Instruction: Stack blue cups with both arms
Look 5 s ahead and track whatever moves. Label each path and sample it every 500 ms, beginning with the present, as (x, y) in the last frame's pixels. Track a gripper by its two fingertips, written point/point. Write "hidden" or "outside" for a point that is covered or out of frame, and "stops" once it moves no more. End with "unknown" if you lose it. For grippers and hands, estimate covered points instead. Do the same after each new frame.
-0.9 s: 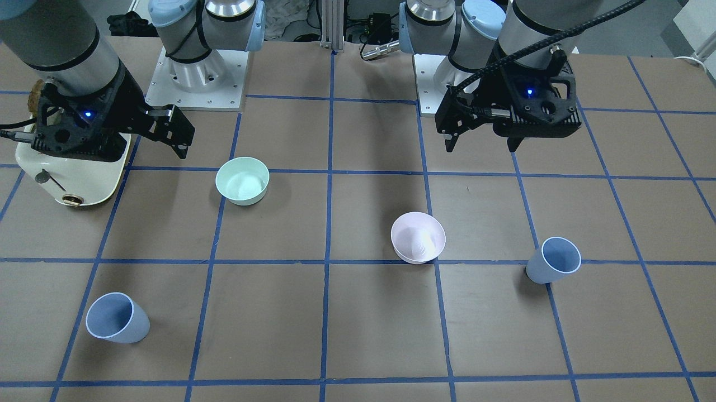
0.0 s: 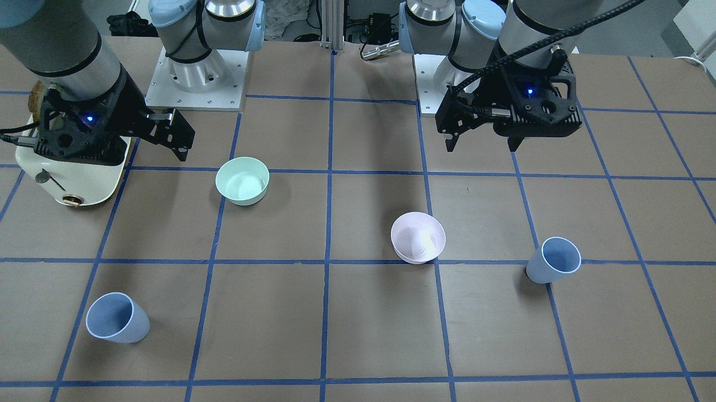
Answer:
blue cup: (553, 260) (553, 260) (553, 260) (552, 261) (544, 269) (536, 277) (511, 278) (425, 252) (338, 226) (331, 219) (331, 215)
blue cup: (117, 318) (117, 318) (117, 318) (117, 318) (117, 318) (117, 318) (117, 318) (117, 317) (116, 316) (135, 296) (155, 274)
robot's left gripper: (507, 149)/(450, 149) (508, 148)/(452, 148) (527, 179)/(472, 181) (564, 258)/(517, 263) (556, 249)/(518, 255) (539, 257)/(530, 258) (498, 281)/(496, 281) (368, 265)/(366, 266) (309, 223)/(307, 224) (316, 204)/(302, 209) (362, 197)/(318, 212)
robot's right gripper: (182, 156)/(126, 151) (182, 158)/(126, 153) (181, 163)/(125, 159) (165, 189)/(107, 184) (106, 249)/(48, 247) (94, 301)/(40, 300) (108, 311)/(57, 310) (111, 314)/(72, 313) (95, 314)/(93, 314) (88, 311)/(86, 311) (125, 276)/(123, 276)

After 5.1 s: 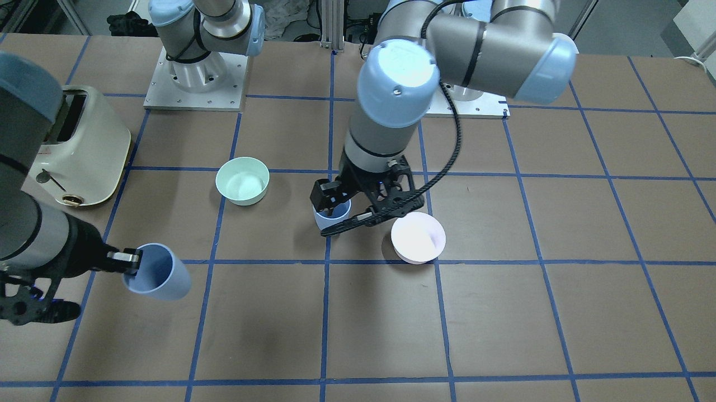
blue cup: (158, 271) (230, 237) (302, 202) (326, 190) (328, 189) (328, 190) (327, 194) stops
robot's left gripper: (373, 194)/(328, 209) (451, 144)/(398, 150) (475, 157)/(423, 162) (483, 139)/(430, 140) stops
robot's right gripper: (135, 269)/(133, 269) (236, 222)/(234, 222) (298, 191)/(296, 191) (305, 177)/(303, 176) (306, 176)/(304, 176) (308, 182)/(306, 182) (308, 186)/(306, 186) (317, 190)/(297, 186) (292, 204)/(244, 194) (197, 208)/(142, 203) (172, 170)/(114, 166)

